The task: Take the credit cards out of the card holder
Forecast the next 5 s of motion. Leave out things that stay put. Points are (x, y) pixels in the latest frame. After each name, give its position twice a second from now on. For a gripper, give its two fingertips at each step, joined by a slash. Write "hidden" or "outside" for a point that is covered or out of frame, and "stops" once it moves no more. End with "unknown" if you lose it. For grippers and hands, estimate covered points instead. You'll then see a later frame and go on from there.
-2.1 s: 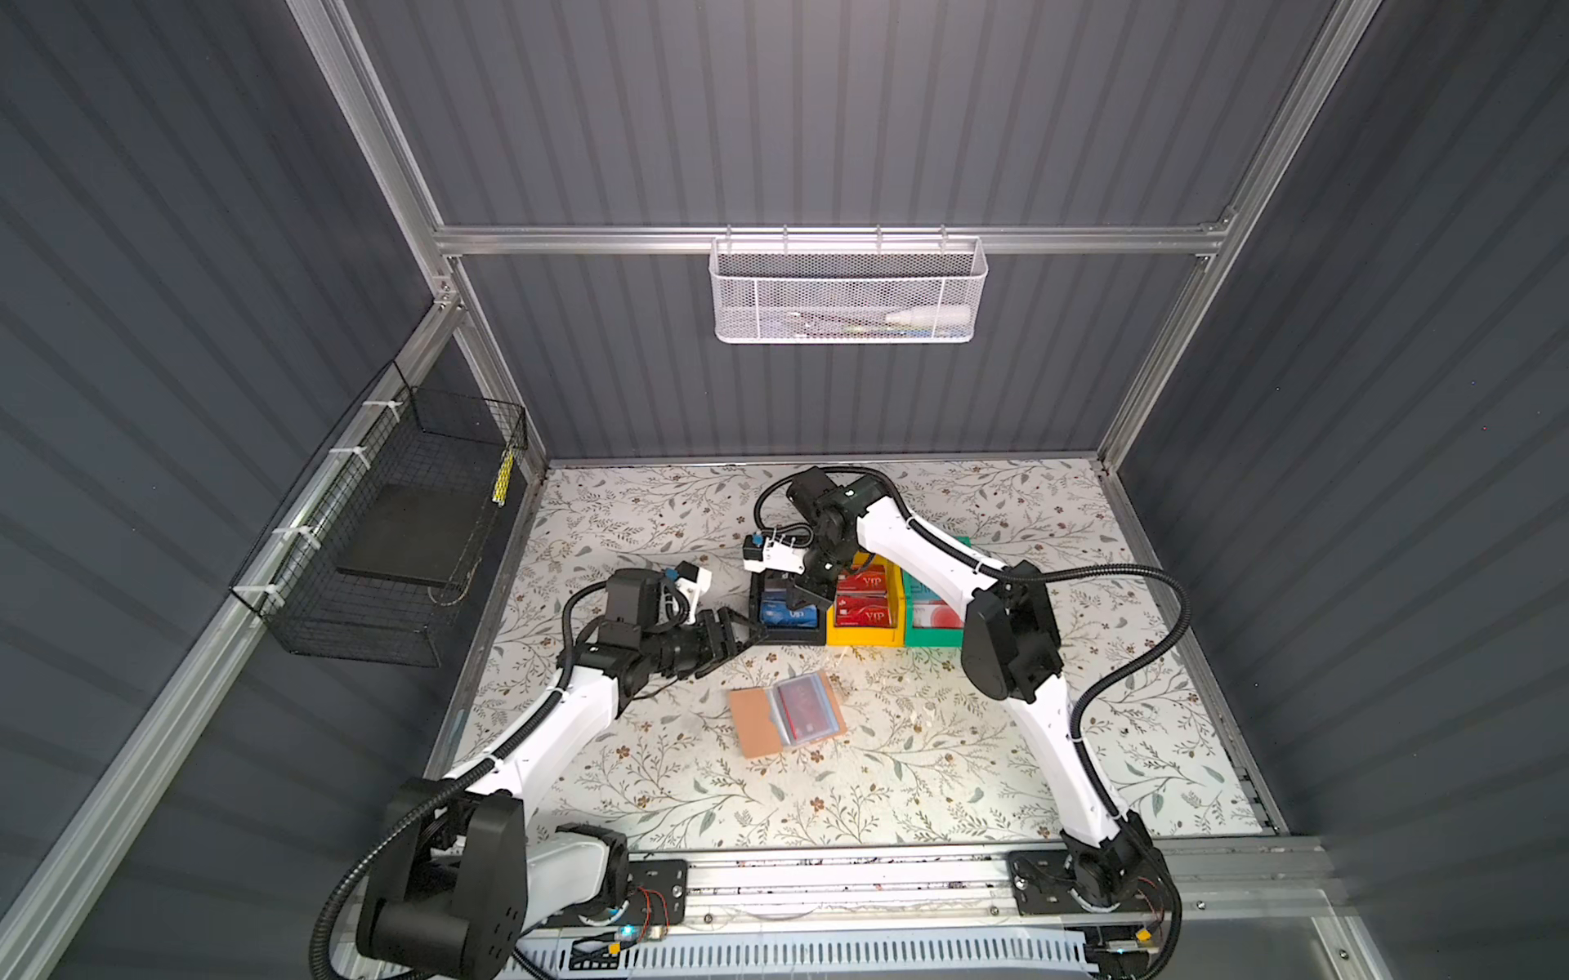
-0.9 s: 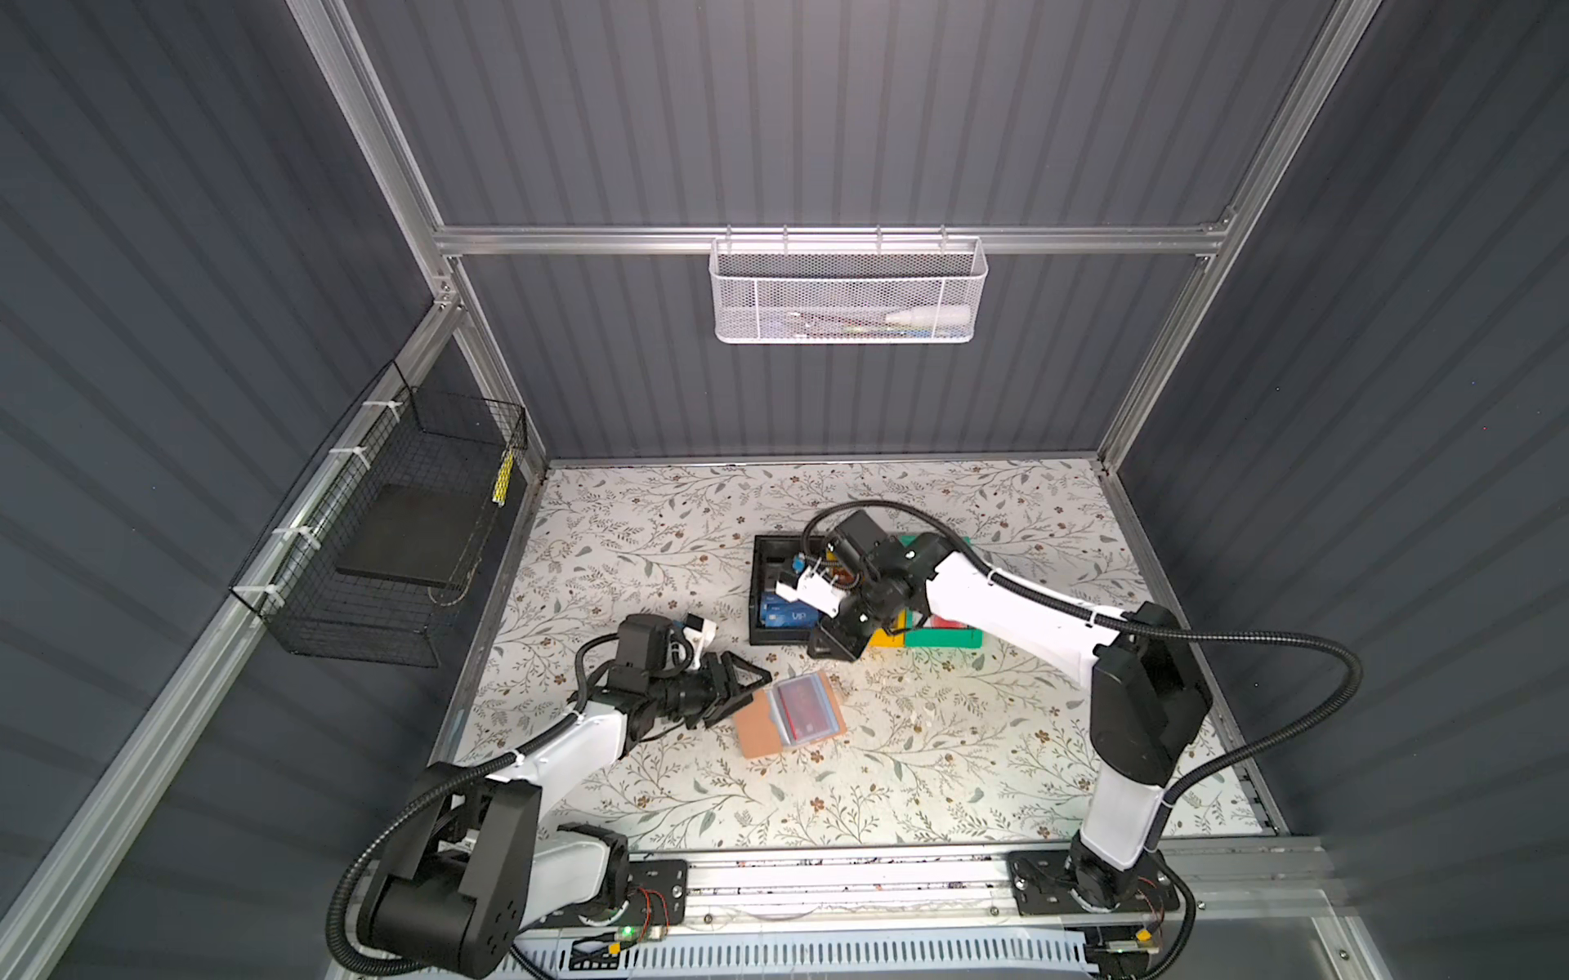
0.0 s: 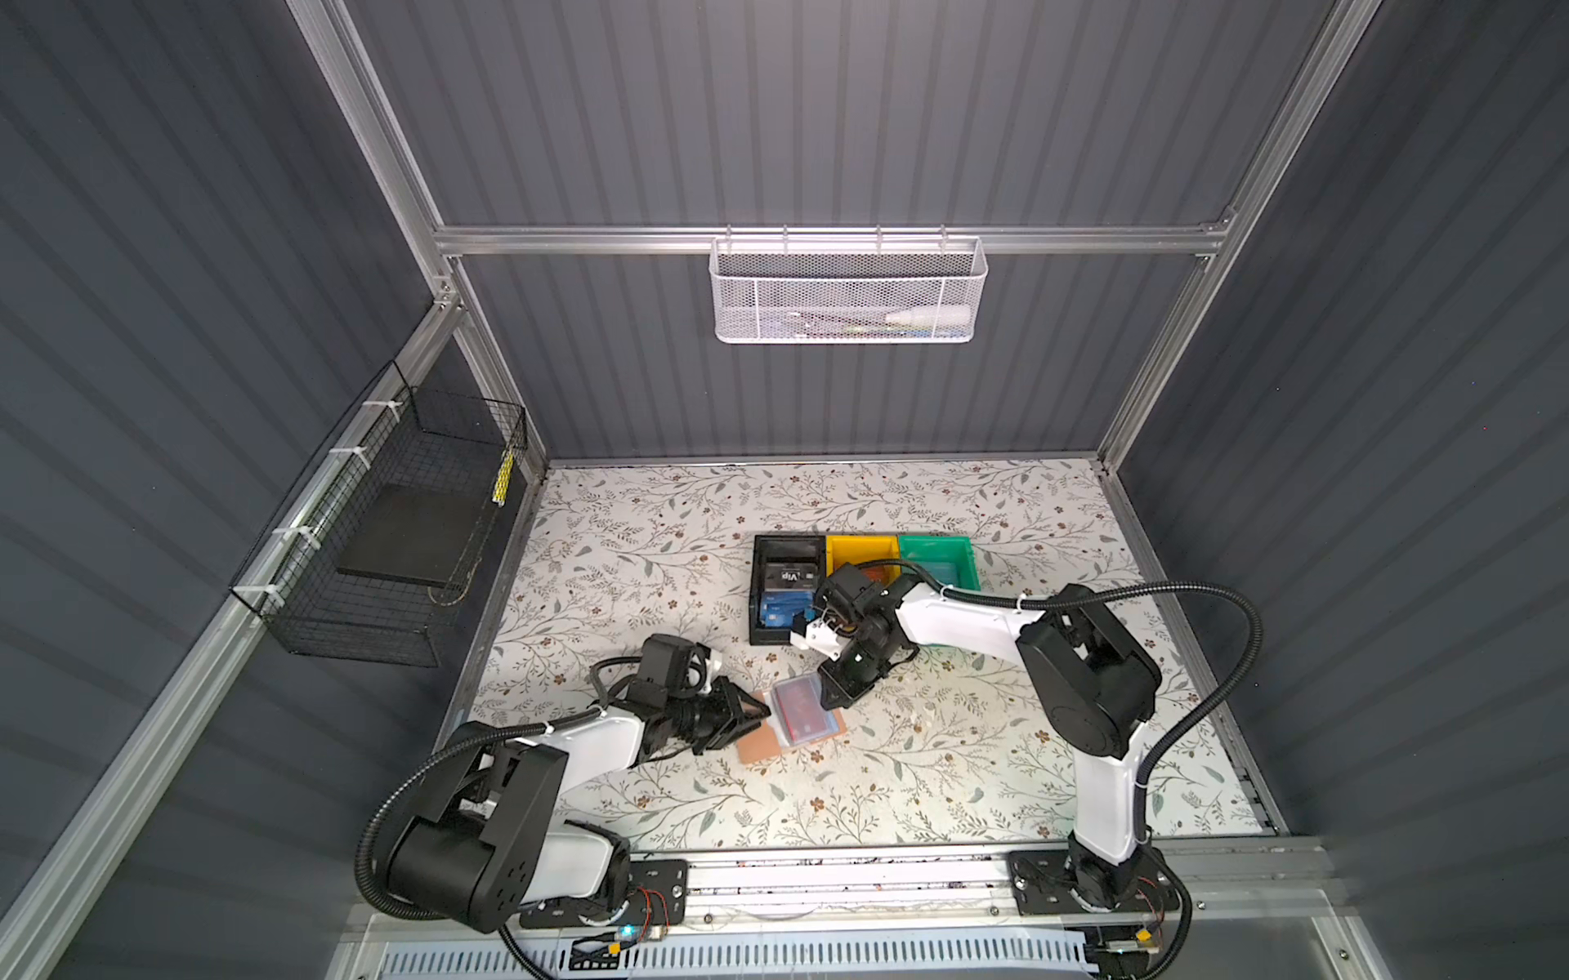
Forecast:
left gripper: (770, 710)/(760, 723) (768, 713)/(762, 721) (758, 715)/(755, 722) (749, 692)/(741, 701) (745, 705)/(738, 715) (745, 726)/(738, 736) (749, 728)/(742, 738) (746, 728)/(741, 737) (742, 728)/(735, 739) (739, 711)/(726, 726) (751, 695)/(738, 710)

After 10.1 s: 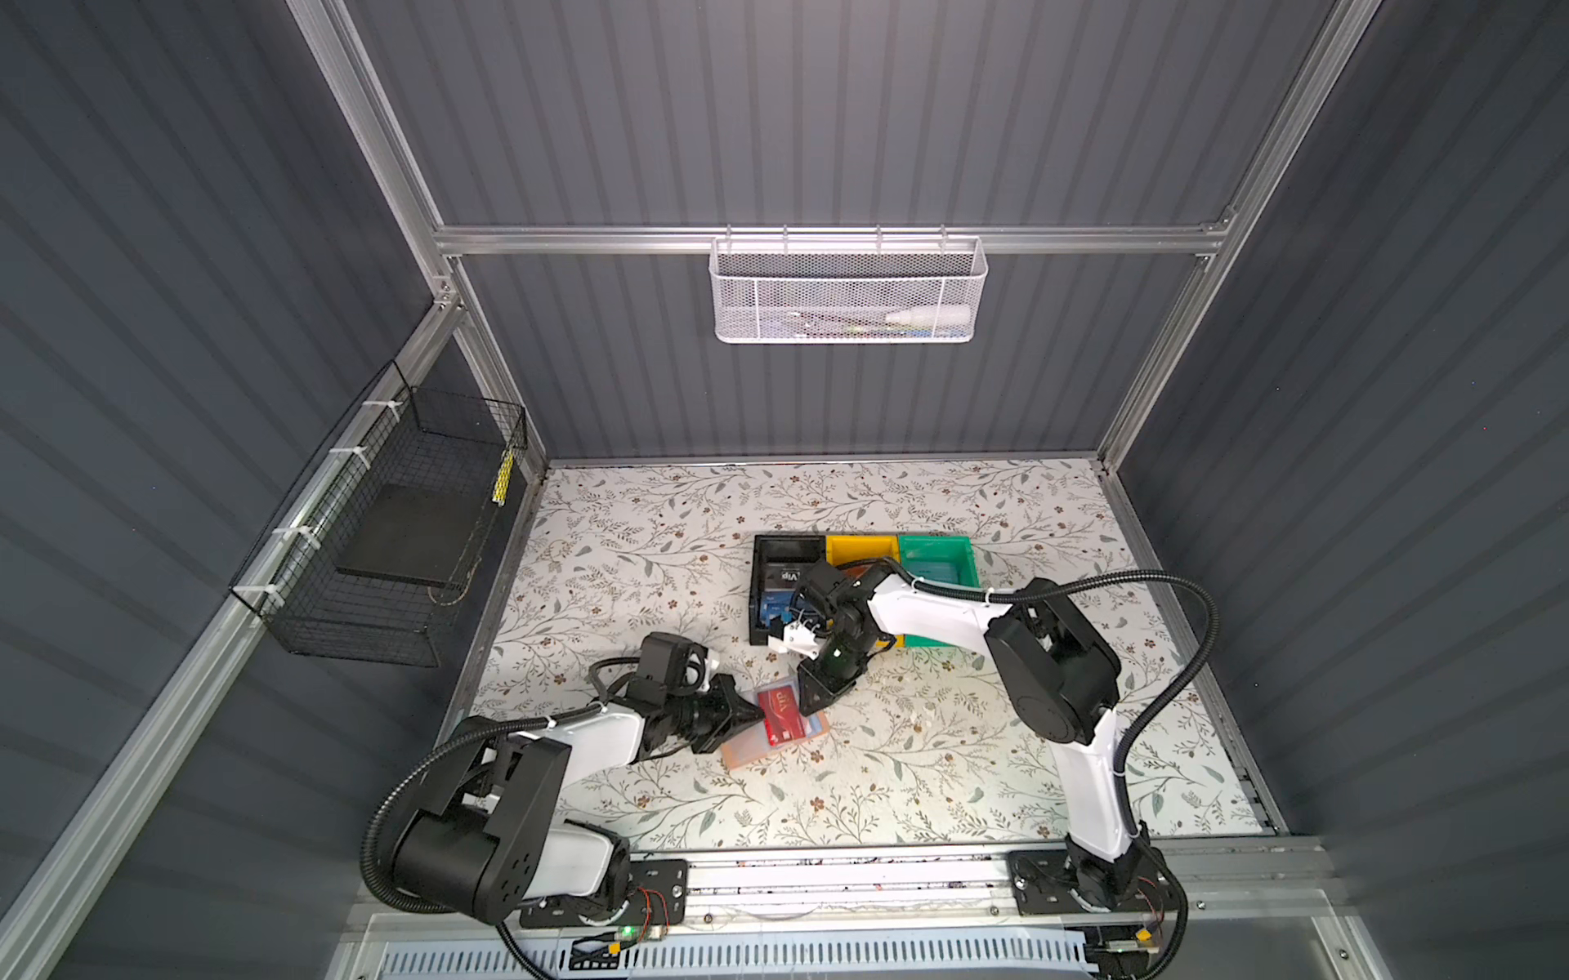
red credit card: (782, 713) (777, 718) (768, 719) (755, 722) (741, 727) (747, 712) (758, 693) (769, 663) (774, 653) (775, 651) (772, 612)
left gripper: (765, 713)/(762, 718) (760, 715)/(758, 720) (753, 716)/(751, 721) (740, 719)/(737, 724) (726, 722)/(724, 727) (732, 705)/(730, 709) (744, 682)/(741, 687) (754, 654)/(752, 659) (759, 646)/(757, 651) (760, 644)/(756, 652) (751, 635)/(743, 650)
right gripper: (802, 710)/(809, 713) (799, 710)/(807, 715) (800, 711)/(807, 715) (801, 712)/(809, 715) (802, 709)/(809, 712) (801, 684)/(811, 687) (799, 653)/(814, 658) (792, 651)/(805, 665) (786, 650)/(797, 664) (786, 651)/(793, 658) (781, 616)/(786, 623)

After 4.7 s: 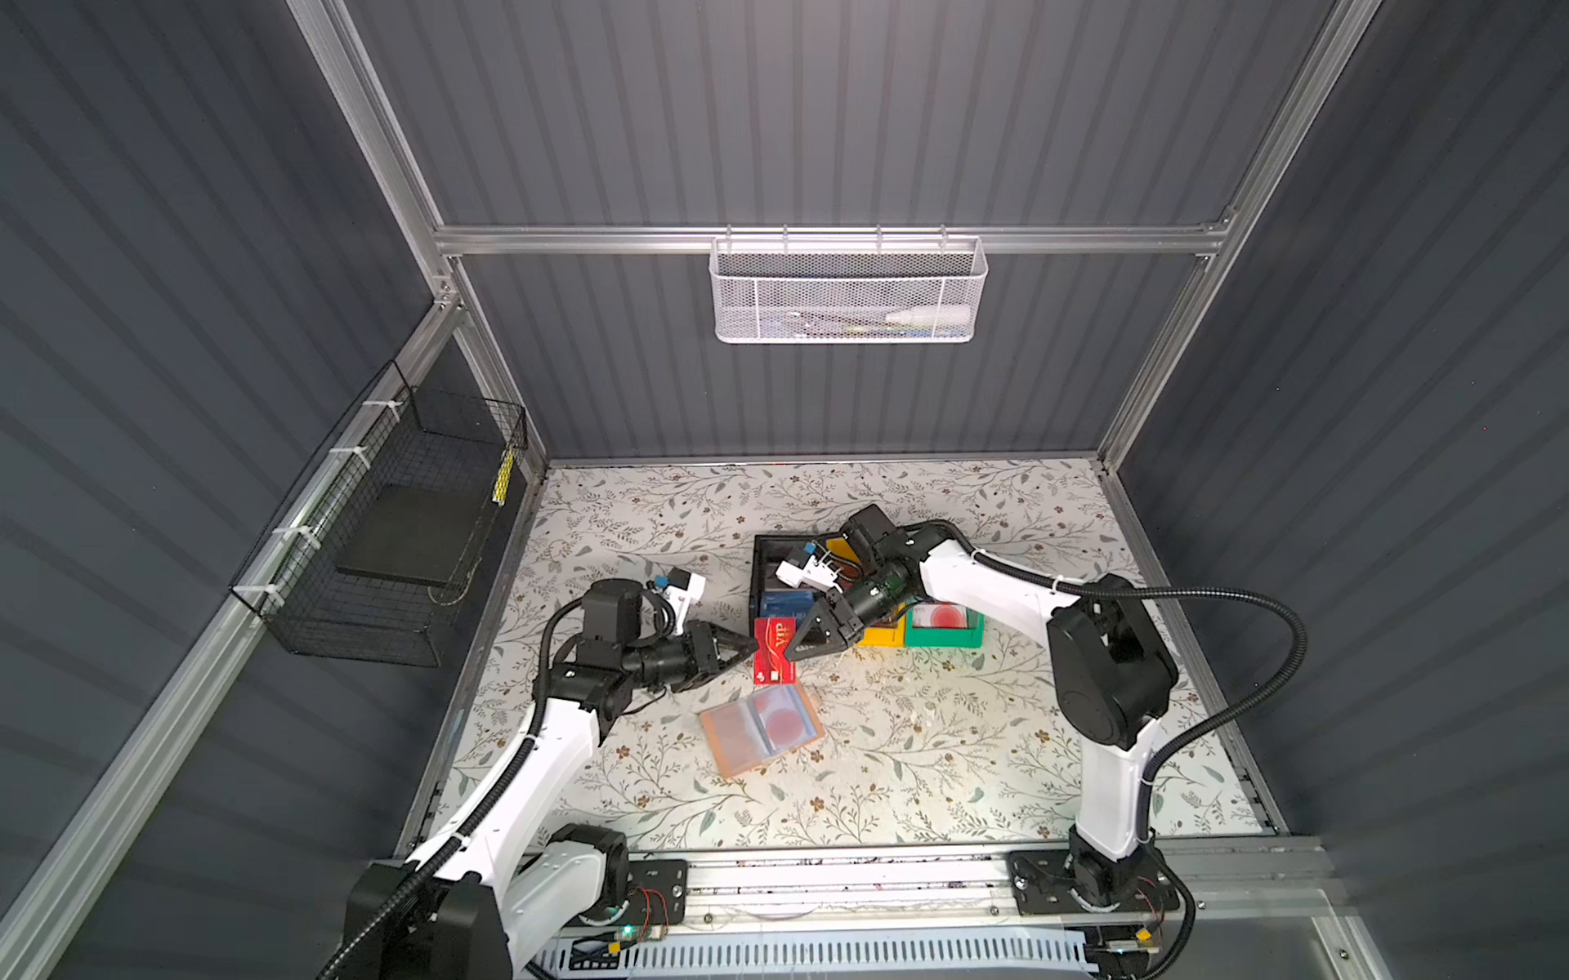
red credit card: (775, 649) (770, 588) (758, 581) (751, 591) (774, 591) (796, 599) (807, 606) (812, 609) (839, 612) (870, 599) (866, 591)
left gripper: (760, 642)/(755, 652) (745, 630)/(736, 649) (745, 595)/(733, 617) (749, 599)/(741, 615) (764, 596)/(760, 607) (781, 603)/(778, 611) (790, 606)/(788, 618) (788, 600)/(785, 620) (773, 593)/(767, 613) (767, 607)/(757, 626) (767, 614)/(755, 632)
right gripper: (787, 652)/(792, 657) (777, 593)/(782, 600) (762, 588)/(767, 595) (756, 596)/(765, 608) (822, 555)/(837, 567) (830, 566)/(845, 580) (823, 583)/(835, 595) (826, 589)/(833, 596) (853, 592)/(858, 597) (887, 578)/(893, 582) (872, 571)/(880, 576)

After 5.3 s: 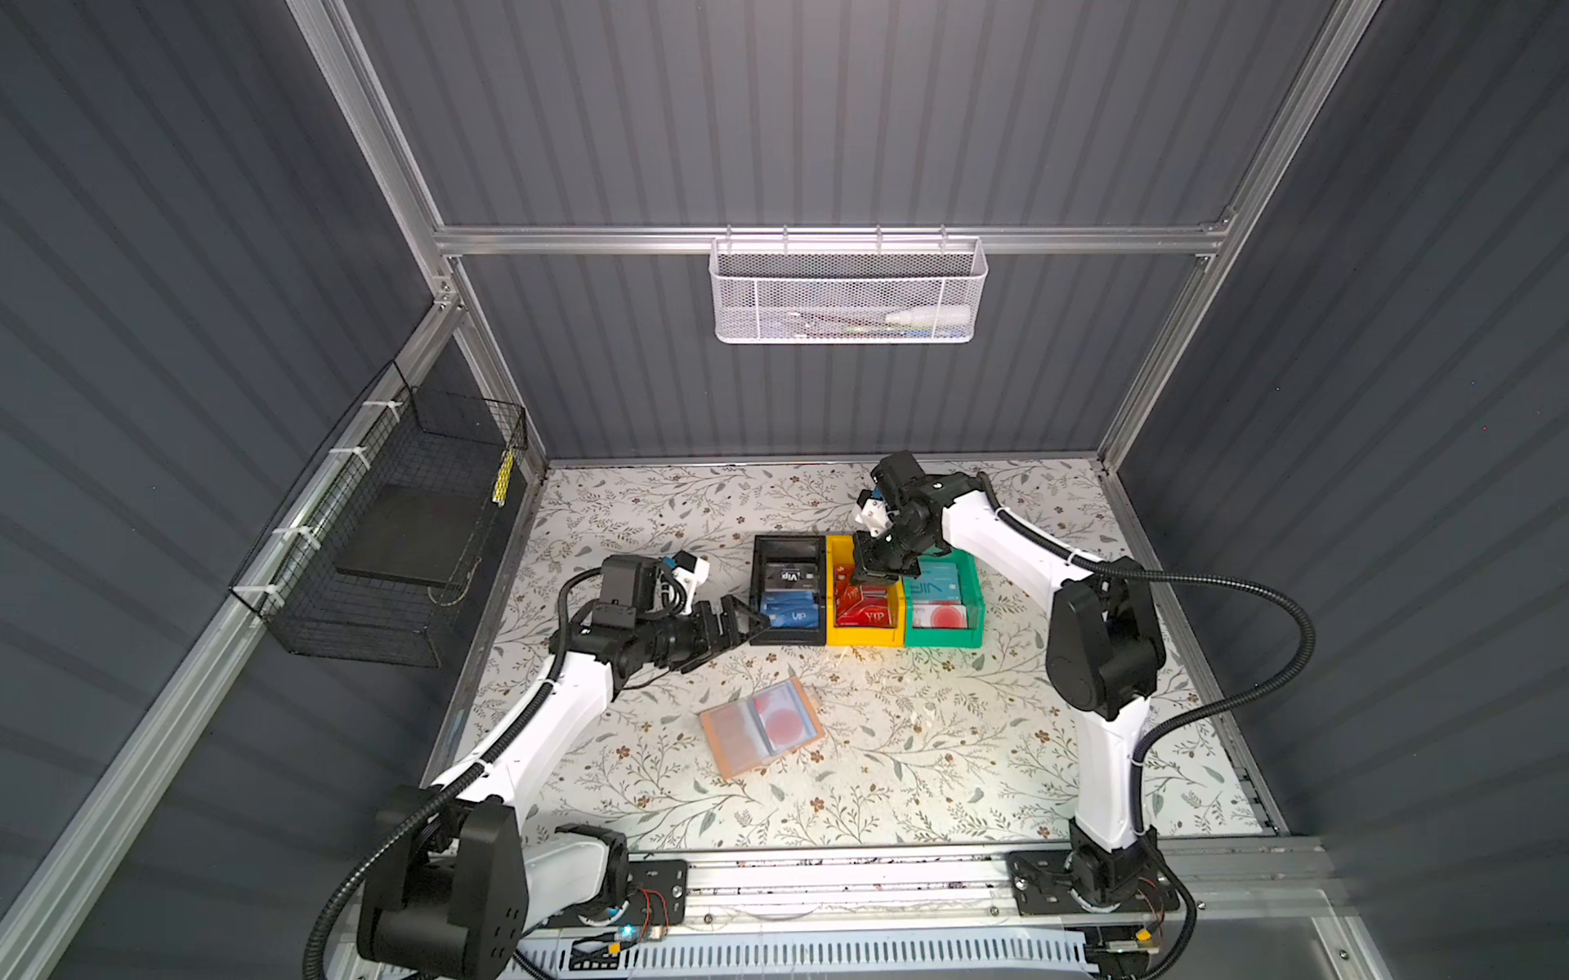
left gripper: (767, 617)/(755, 635) (767, 617)/(755, 635) (765, 617)/(753, 637) (762, 629)/(748, 650) (750, 689)/(727, 717) (736, 723)/(715, 747) (730, 734)/(716, 753) (736, 724)/(723, 742) stops
right gripper: (860, 576)/(868, 581) (863, 588)/(870, 593) (865, 590)/(881, 595) (852, 603)/(868, 607) (796, 676)/(806, 679) (795, 709)/(802, 711) stops

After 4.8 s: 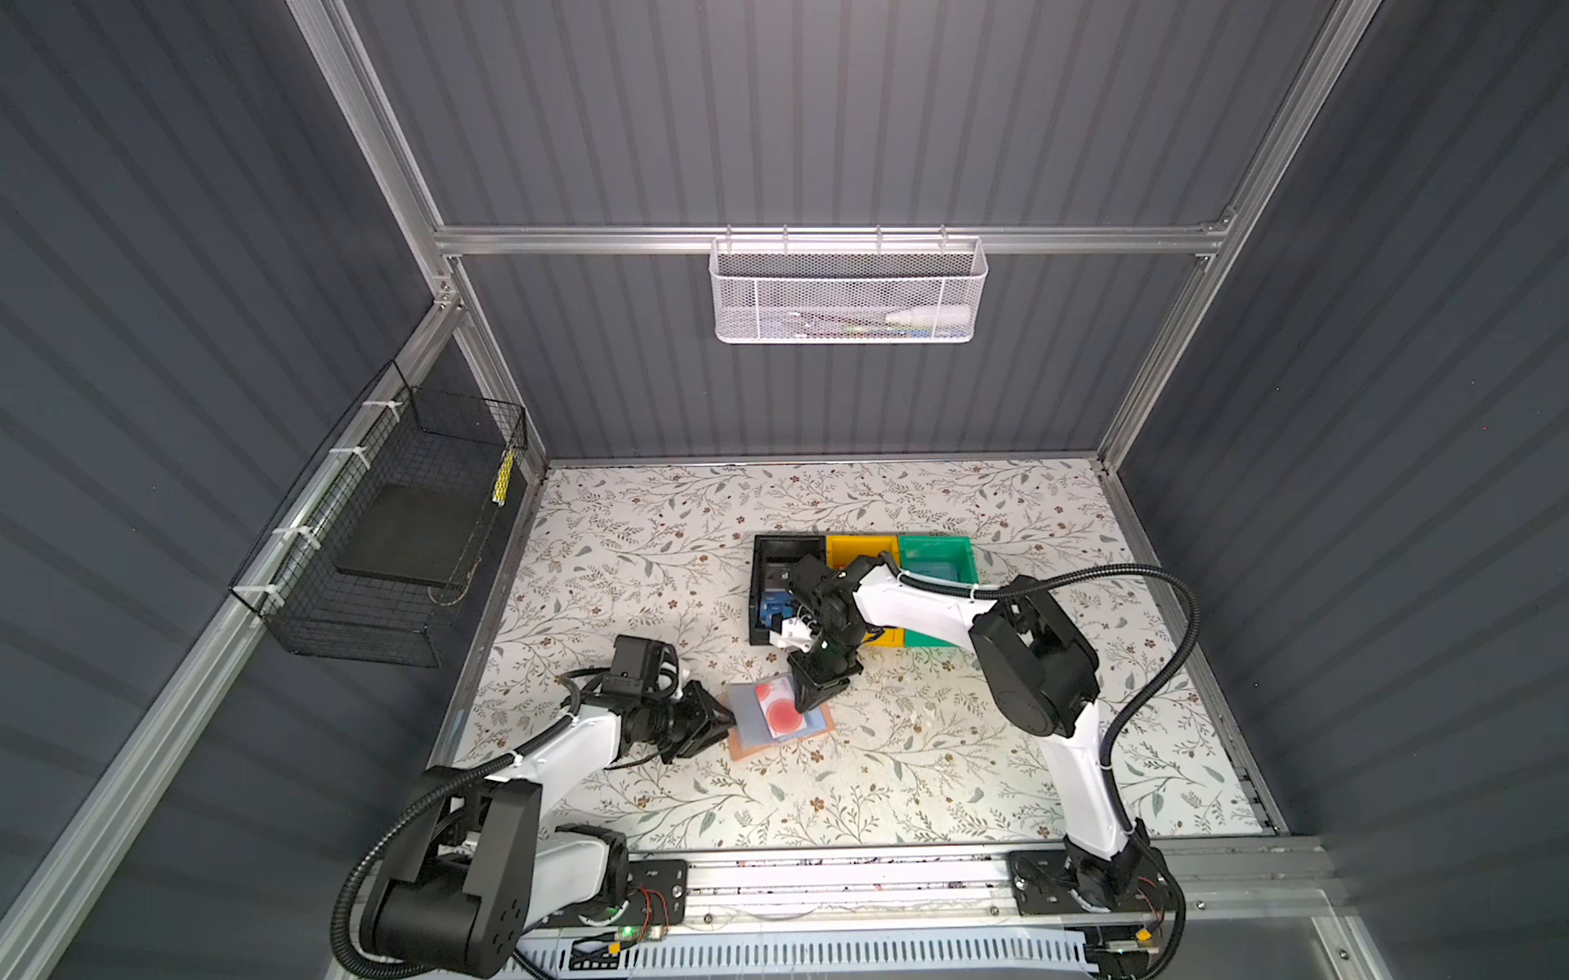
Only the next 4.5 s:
left gripper: (736, 720)/(726, 737) (733, 710)/(713, 733) (748, 707)/(731, 726) (762, 704)/(749, 719) (765, 703)/(753, 718) (765, 703)/(755, 716) (765, 704)/(757, 714) (767, 705)/(763, 712) (763, 709)/(760, 713) (756, 712)/(753, 718)

